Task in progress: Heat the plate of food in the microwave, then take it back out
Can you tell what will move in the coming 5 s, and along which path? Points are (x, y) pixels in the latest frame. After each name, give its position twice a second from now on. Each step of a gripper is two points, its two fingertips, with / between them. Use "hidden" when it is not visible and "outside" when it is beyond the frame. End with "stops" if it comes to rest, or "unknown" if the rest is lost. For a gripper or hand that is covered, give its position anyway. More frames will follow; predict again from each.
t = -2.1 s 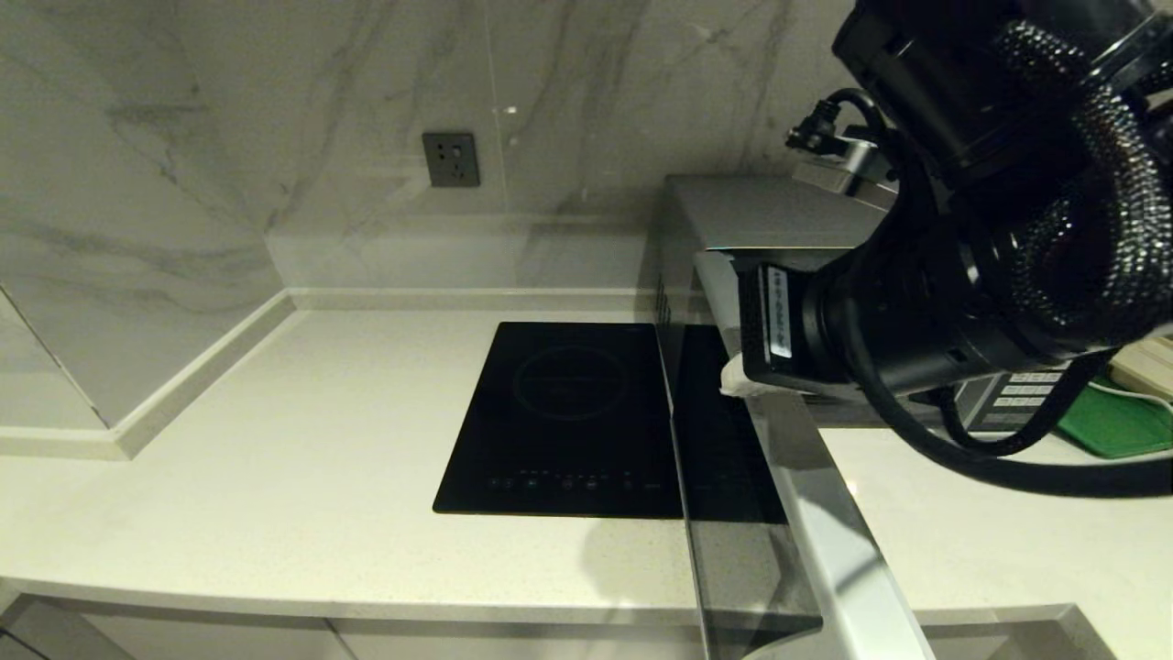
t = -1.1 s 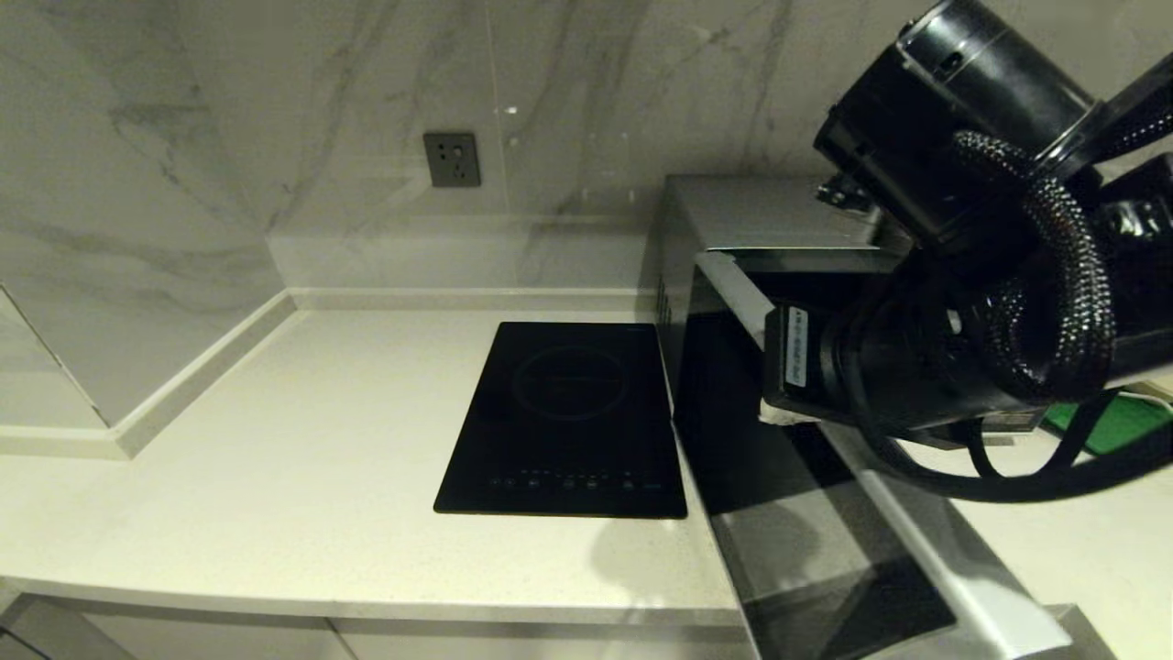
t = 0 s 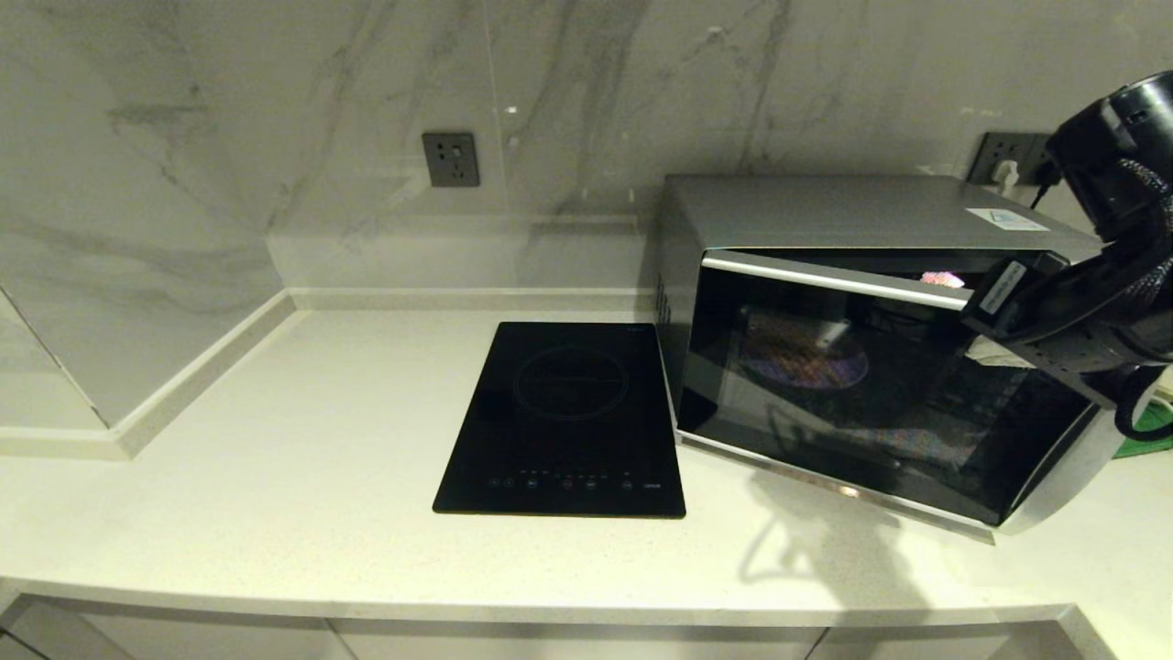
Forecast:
microwave door: (889, 385) (878, 359) (872, 351) (874, 354) (873, 353) stops
robot's right gripper: (967, 357)/(969, 359) (1037, 334)/(1039, 336) (1074, 321)/(1077, 323) (1079, 317)/(1081, 319) (1055, 322)/(1057, 324) (1048, 310)/(1050, 311) (1027, 307)/(1029, 309) (1020, 308)/(1022, 309) (1021, 288)/(1023, 290) stops

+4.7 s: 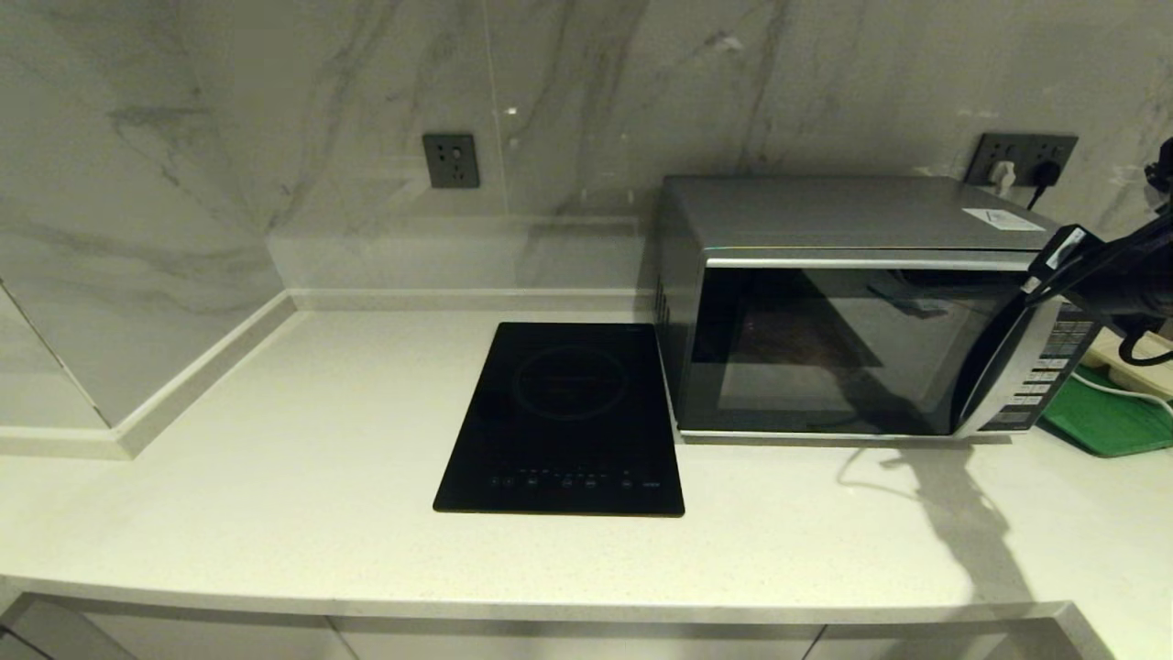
robot's right gripper: (1018, 287)/(1020, 288) (1015, 289)/(1017, 290) (1060, 295)/(1062, 296) outside outside (1133, 471)/(1134, 472) (1080, 463)/(1080, 464) (1033, 456)/(1033, 457) (1024, 442)/(1025, 443) (1025, 434)/(1025, 435) (1015, 421)/(1015, 422)

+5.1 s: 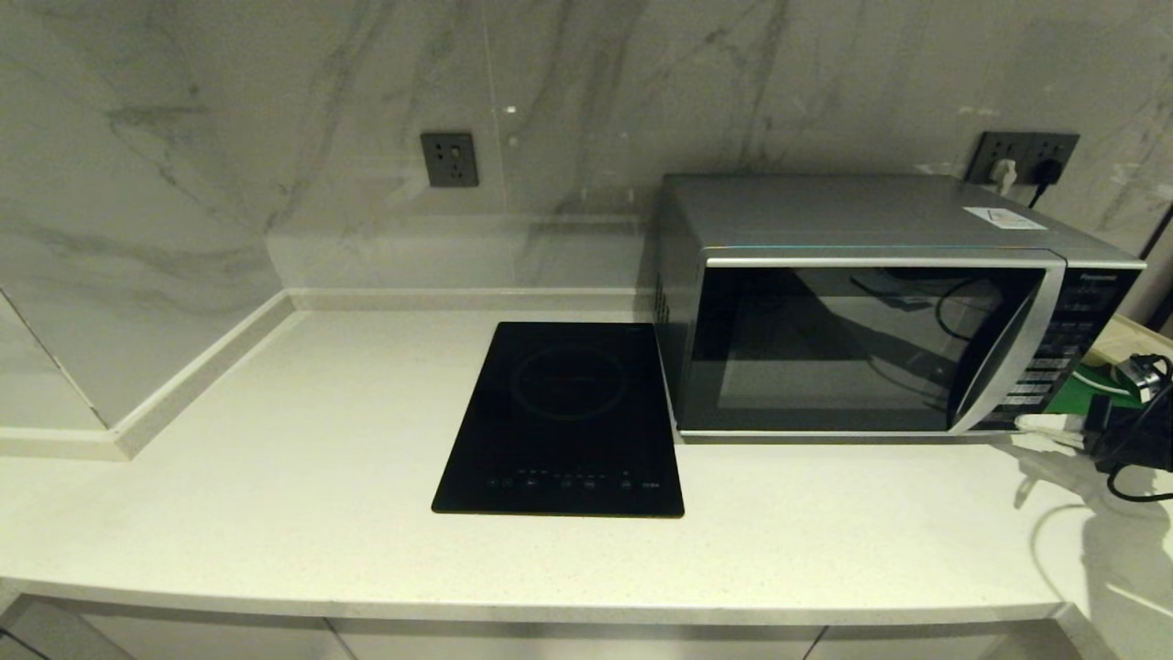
robot's right gripper: (1011, 420)/(1012, 420) (1005, 426)/(1006, 427) (1058, 422)/(1059, 423) (1123, 346)/(1125, 347) (1152, 222)/(1154, 222) outside outside outside outside outside outside

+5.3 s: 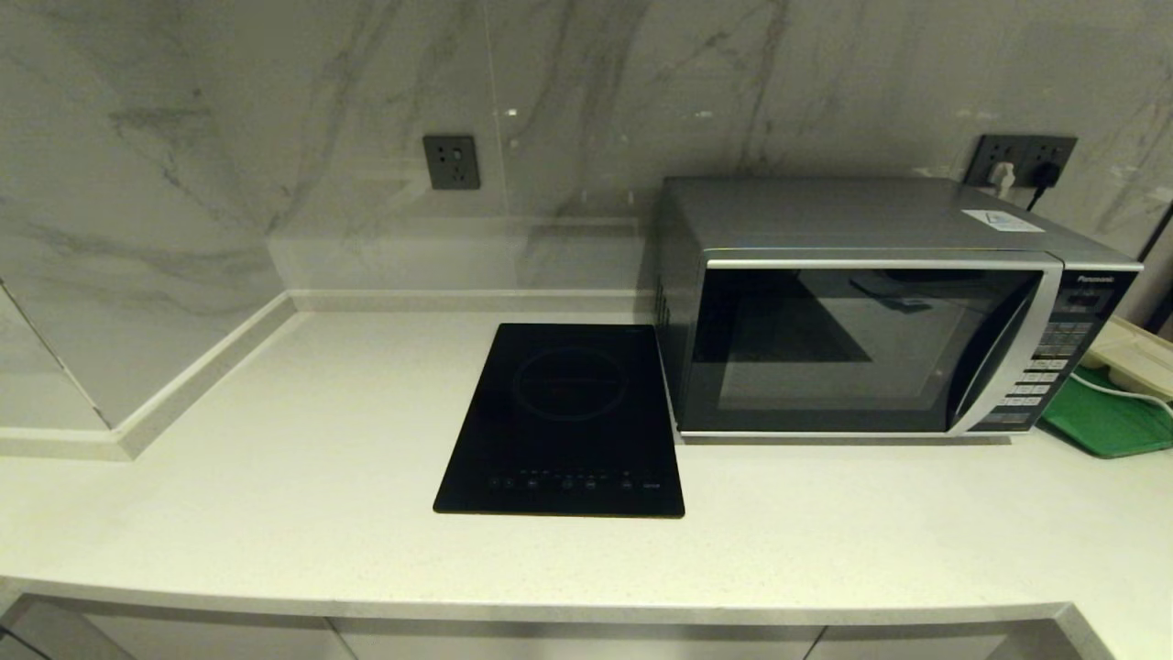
robot's right gripper: outside outside outside outside outside outside outside (1058, 274)/outside (1015, 311)/(1137, 310) (988, 358)/(1101, 365) (970, 360)/(1076, 370)

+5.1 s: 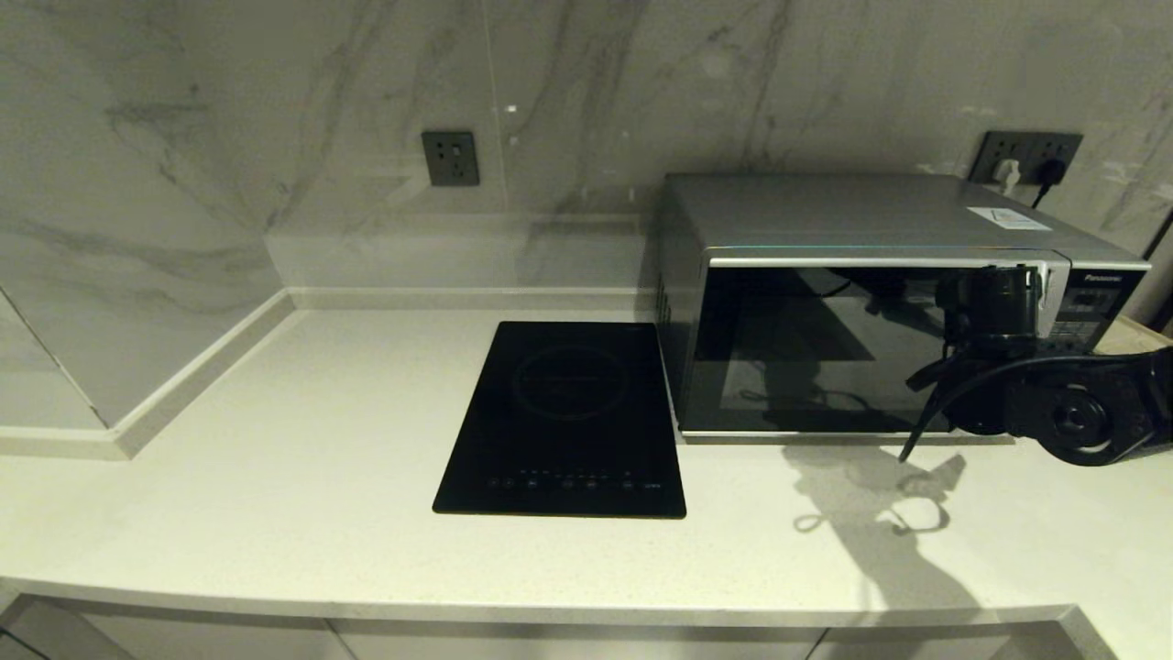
robot's right gripper: (969, 359)/(1074, 369) (978, 365)/(1079, 377) (986, 365)/(1084, 381) (997, 363)/(1095, 382) (1005, 372)/(1106, 397) (1034, 382)/(1147, 412) (991, 385)/(1102, 412) (956, 376)/(1025, 387) (1070, 229)/(1073, 231) (977, 224)/(978, 227) (957, 234)/(959, 235)

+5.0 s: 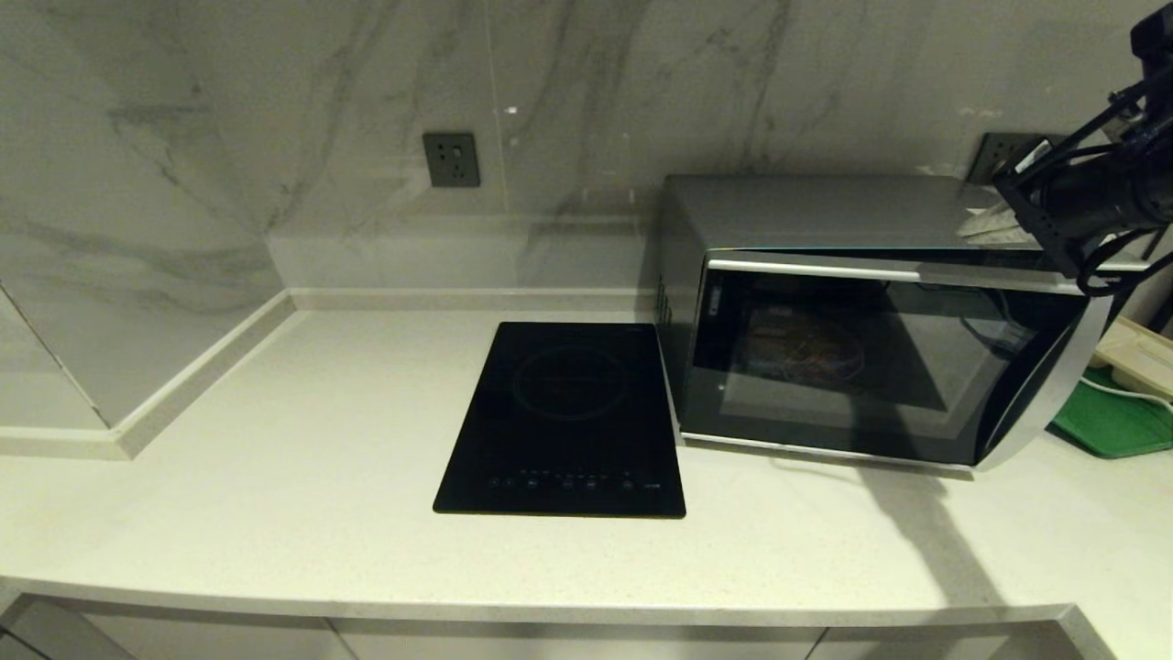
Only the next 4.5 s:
microwave door: (883, 361) (883, 361) (885, 365) (900, 399) (889, 462) (825, 486) (827, 486) (827, 486) (790, 488) (739, 488)
robot's right gripper: (957, 234)/(959, 235) (977, 250)/(978, 252) (969, 264)/(970, 266) (986, 295)/(988, 296) (1020, 310)/(1022, 312) (972, 384)/(974, 385) (881, 484)/(884, 485) (865, 500)/(867, 501) (826, 506)/(829, 506) (788, 505)/(790, 505)

